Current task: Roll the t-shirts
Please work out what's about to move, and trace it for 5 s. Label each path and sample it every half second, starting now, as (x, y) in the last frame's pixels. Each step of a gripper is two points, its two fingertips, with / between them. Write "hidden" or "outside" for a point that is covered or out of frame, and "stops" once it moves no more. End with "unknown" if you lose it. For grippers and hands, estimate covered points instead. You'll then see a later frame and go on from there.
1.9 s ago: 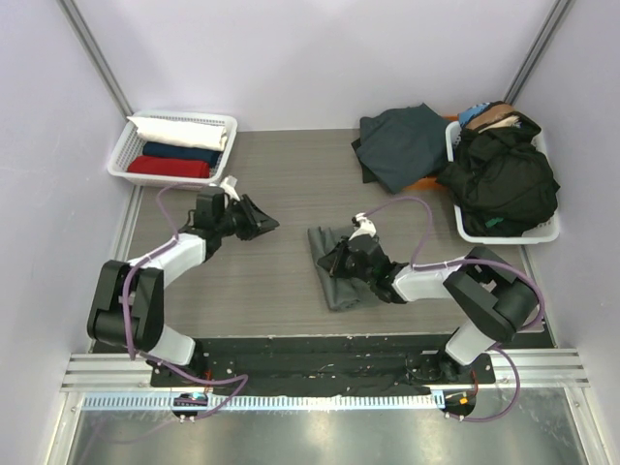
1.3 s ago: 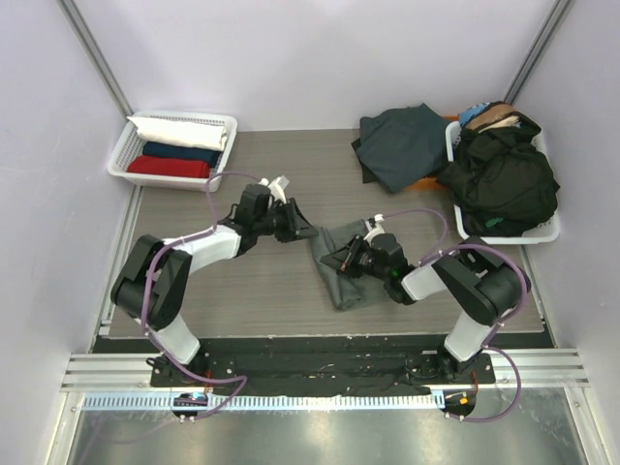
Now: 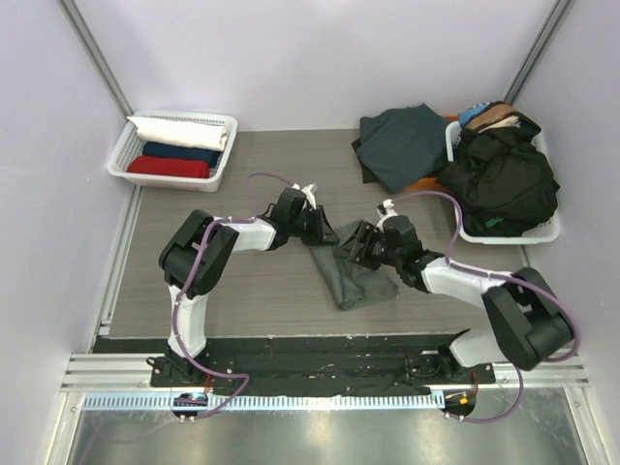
robot's left gripper: (335, 241)/(339, 240) (337, 241)/(341, 240) (337, 241)/(341, 240) (339, 240)/(342, 239) (342, 238)/(346, 237) (340, 233)/(346, 232) (327, 239)/(333, 238) (331, 258)/(336, 256) (340, 252)/(344, 251) stops
robot's right gripper: (335, 253)/(347, 257) (329, 288)/(345, 286) (341, 288)/(343, 288) (342, 293)/(342, 294) (341, 297)/(342, 298) (342, 298)/(342, 298) (342, 298)/(342, 298) (342, 298)/(342, 298) (340, 295)/(346, 299) (355, 279)/(363, 281) (342, 294)/(342, 294)

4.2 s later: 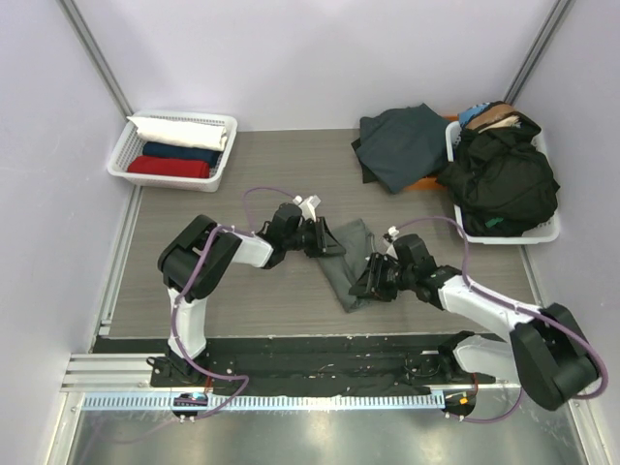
grey t-shirt: (356, 264) (356, 264) (357, 264) (357, 264) (359, 261) (361, 257) (361, 257) (361, 256) (361, 254) (359, 249) (356, 248)
robot's left gripper: (341, 251)/(344, 250) (341, 251)/(345, 250) (342, 250)/(346, 249) (343, 249)/(347, 248) (345, 248)/(349, 247) (347, 244)/(350, 243) stops
robot's right gripper: (350, 292)/(359, 295) (350, 287)/(351, 287) (346, 296)/(346, 296) (352, 303)/(352, 303) (335, 282)/(347, 277) (311, 291)/(329, 277) (326, 286)/(333, 275) (336, 277)/(342, 265) (339, 274)/(346, 261) (343, 271)/(348, 262) (344, 268)/(345, 267)

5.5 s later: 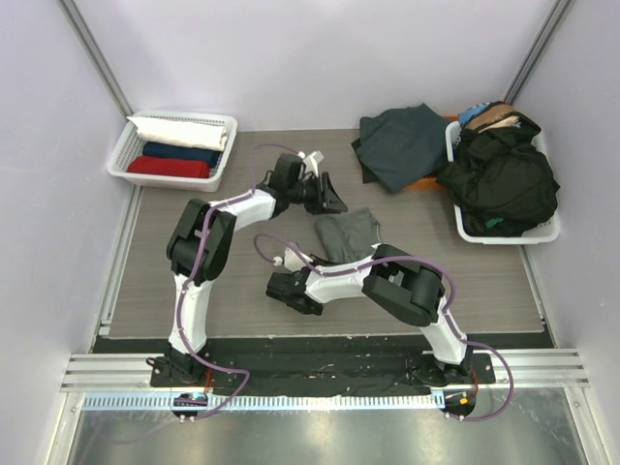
grey t-shirt: (353, 248) (353, 250) (354, 252) (354, 257) (352, 265) (351, 266) (344, 258) (339, 246) stops
robot's left gripper: (340, 210)/(347, 208) (305, 191)/(311, 187) (291, 220)/(297, 215) (316, 230)/(323, 227) (336, 233)/(342, 231) (345, 235)/(351, 234) (337, 222)/(345, 221) (308, 248)/(316, 247) (317, 268)/(324, 265) (325, 266)/(331, 263) (315, 242)/(327, 239)
robot's right gripper: (342, 267)/(344, 265) (342, 265)/(343, 264) (339, 261)/(342, 261) (341, 263)/(343, 264) (343, 272)/(344, 273) (342, 273)/(342, 275) (337, 263)/(338, 264) (333, 252)/(334, 253) (331, 252)/(332, 253) (330, 253)/(331, 255) (327, 255)/(329, 257)

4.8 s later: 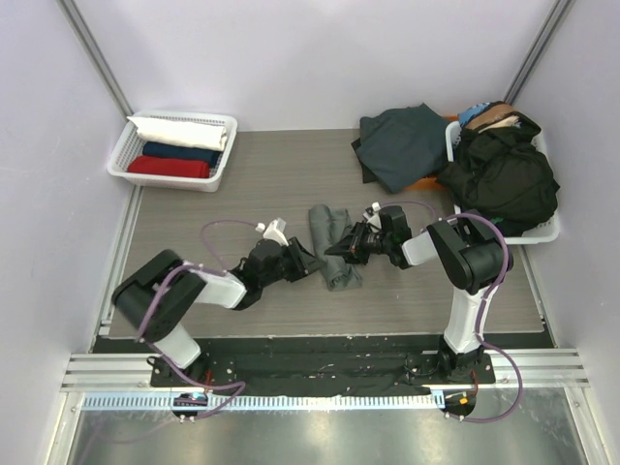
robot's left gripper: (317, 265)/(324, 262) (326, 220)/(339, 217) (316, 225)/(334, 220) (297, 221)/(328, 213) (285, 225)/(314, 212) (302, 231)/(331, 220) (306, 231)/(328, 224) (313, 229)/(319, 227) stops
robot's right gripper: (328, 255)/(329, 256) (327, 255)/(328, 257) (327, 256)/(328, 257) (327, 256)/(328, 257) (327, 256)/(328, 257) (327, 256)/(328, 257) (327, 256)/(328, 257) (327, 256)/(328, 258) (328, 257)/(337, 266) (325, 272)/(337, 278) (325, 274)/(337, 280)

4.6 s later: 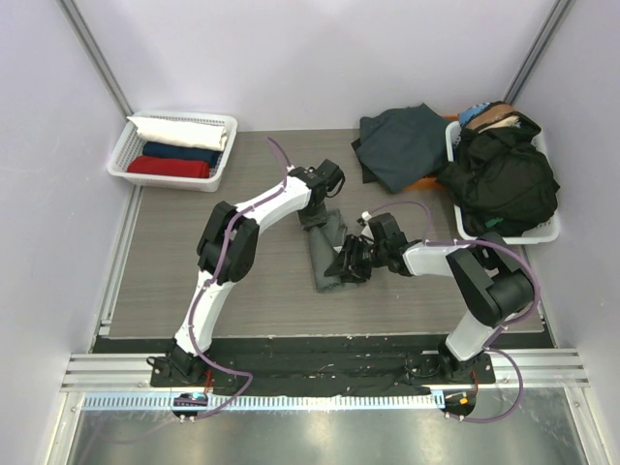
robot's left gripper: (310, 229)/(316, 227) (309, 229)/(315, 227) (308, 229)/(315, 227) (308, 229)/(314, 227) (307, 229)/(314, 227) (305, 230)/(311, 228) (305, 231)/(311, 229) (305, 231)/(311, 229) (304, 231)/(311, 229) (293, 230)/(320, 223) (267, 206)/(296, 194)
robot's right gripper: (327, 275)/(335, 279) (328, 273)/(343, 279) (326, 270)/(353, 262) (320, 281)/(340, 264) (309, 277)/(321, 259) (311, 270)/(322, 253) (315, 264)/(327, 247) (316, 261)/(324, 250) (319, 259)/(320, 257) (321, 263)/(323, 260) (318, 265)/(321, 262)

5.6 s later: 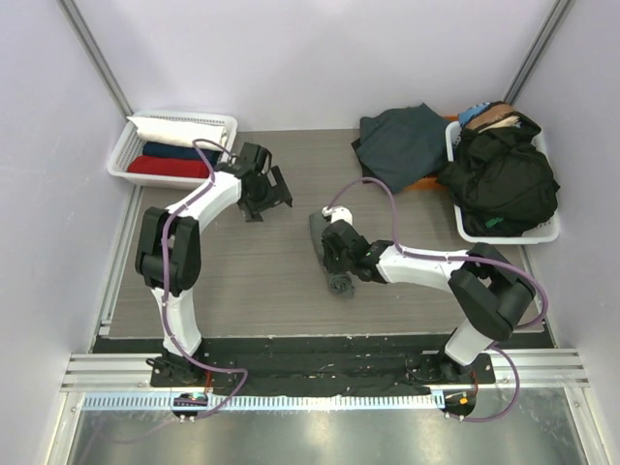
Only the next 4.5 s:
grey t-shirt: (331, 255) (333, 259) (333, 262) (334, 263) (331, 264) (325, 265) (319, 266) (314, 266) stops
robot's left gripper: (264, 219)/(291, 205) (282, 234)/(310, 224) (299, 228)/(328, 224) (309, 237)/(330, 234) (324, 237)/(326, 236) (300, 245)/(302, 244) (292, 244)/(294, 243) (284, 249)/(286, 247) (275, 253)/(277, 251) (273, 254)/(275, 252)
robot's right gripper: (327, 263)/(331, 261) (325, 266)/(328, 267) (325, 270)/(327, 270) (326, 272)/(328, 272) (329, 270)/(332, 270) (334, 273)/(345, 273) (344, 281)/(347, 281) (342, 286)/(342, 286) (337, 271)/(345, 276) (347, 266)/(367, 276)

